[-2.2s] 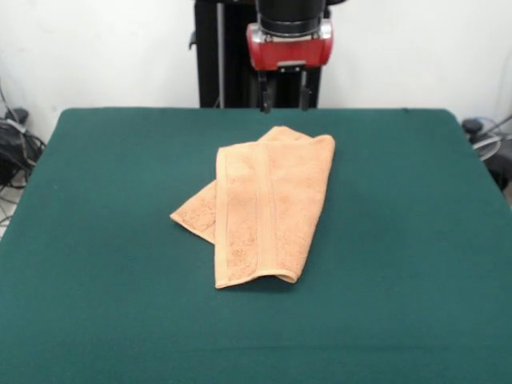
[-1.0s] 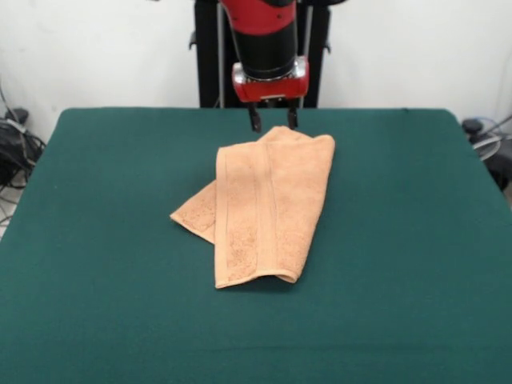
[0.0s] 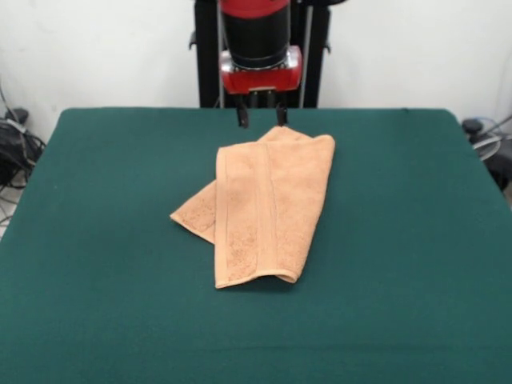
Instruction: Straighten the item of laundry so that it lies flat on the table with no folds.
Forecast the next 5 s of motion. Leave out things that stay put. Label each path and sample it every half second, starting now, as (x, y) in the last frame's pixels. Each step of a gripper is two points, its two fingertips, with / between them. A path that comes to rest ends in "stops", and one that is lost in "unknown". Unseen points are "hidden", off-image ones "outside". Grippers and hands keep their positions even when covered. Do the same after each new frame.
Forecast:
gripper: (280, 123)/(252, 126) (264, 142)/(234, 144) (259, 194)/(228, 196) (260, 221)/(229, 223) (266, 228)/(236, 230) (268, 240)/(239, 242) (267, 246)/(238, 248) (265, 247)/(236, 249) (257, 240)/(226, 242) (248, 241)/(217, 243) (248, 254)/(217, 255)

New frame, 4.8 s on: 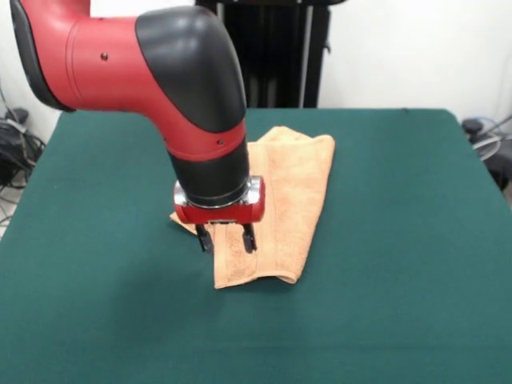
gripper: (246, 249)/(215, 251) (253, 256)/(223, 257) (254, 260)/(224, 262) (257, 267)/(227, 269) (256, 269)/(226, 270) (257, 268)/(227, 270) (257, 269)/(227, 271) (235, 271)/(234, 271) (235, 271)/(235, 271) (244, 257)/(243, 257) (247, 227)/(247, 227)

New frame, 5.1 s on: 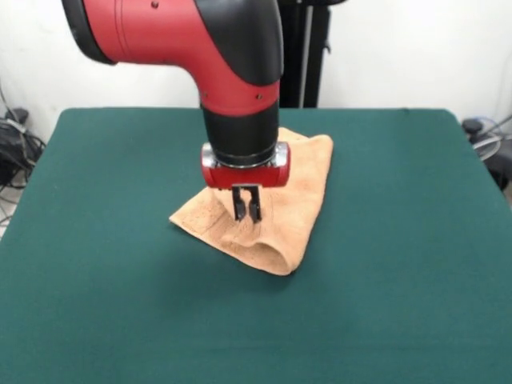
orange towel: (262, 202) (263, 199) (267, 197) (271, 194) (277, 188) (306, 186) (305, 195) (305, 194) (325, 183) (323, 188) (327, 185)
gripper: (249, 224)/(248, 224) (269, 205)/(269, 205) (327, 194)/(326, 194) (335, 189)/(335, 189) (333, 176)/(333, 176) (383, 164)/(383, 164) (367, 174)/(367, 174) (358, 173)/(358, 173) (397, 152)/(397, 152) (392, 158)/(392, 158) (402, 159)/(402, 159)

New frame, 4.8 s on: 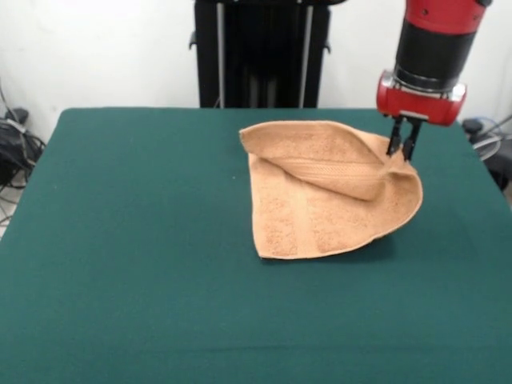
orange towel: (326, 186) (329, 184) (339, 181) (357, 181) (362, 182) (367, 182) stops
gripper: (399, 159)/(399, 159) (404, 160)/(404, 160) (419, 164)/(419, 164) (460, 164)/(460, 164) (474, 170)/(446, 166) (482, 177)/(452, 173) (469, 145)/(437, 142) (460, 67)/(424, 65) (361, 114)/(328, 110) (334, 133)/(303, 128) (343, 143)/(313, 140)

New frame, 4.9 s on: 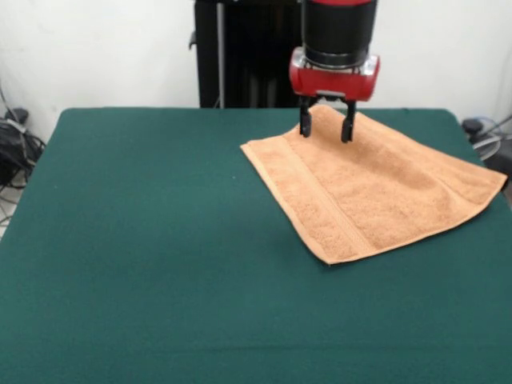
gripper: (342, 139)/(311, 135) (346, 159)/(317, 157) (346, 171)/(318, 169) (344, 180)/(317, 179) (343, 192)/(317, 190) (342, 205)/(316, 204) stops

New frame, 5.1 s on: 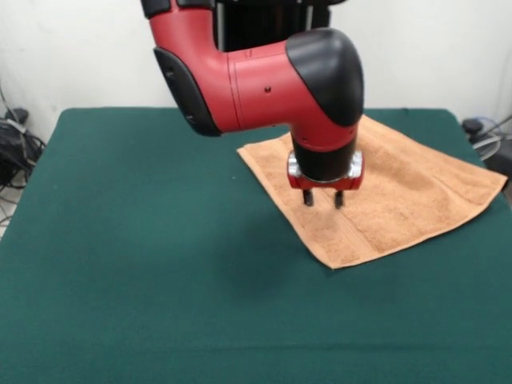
gripper: (337, 206)/(314, 206) (317, 208)/(317, 208) (317, 208)/(317, 208) (316, 209)/(316, 209) (311, 212)/(311, 212) (302, 217)/(302, 217) (296, 220)/(296, 220) (308, 222)/(288, 222) (314, 223)/(283, 222) (321, 230)/(291, 230) (344, 237)/(314, 238)

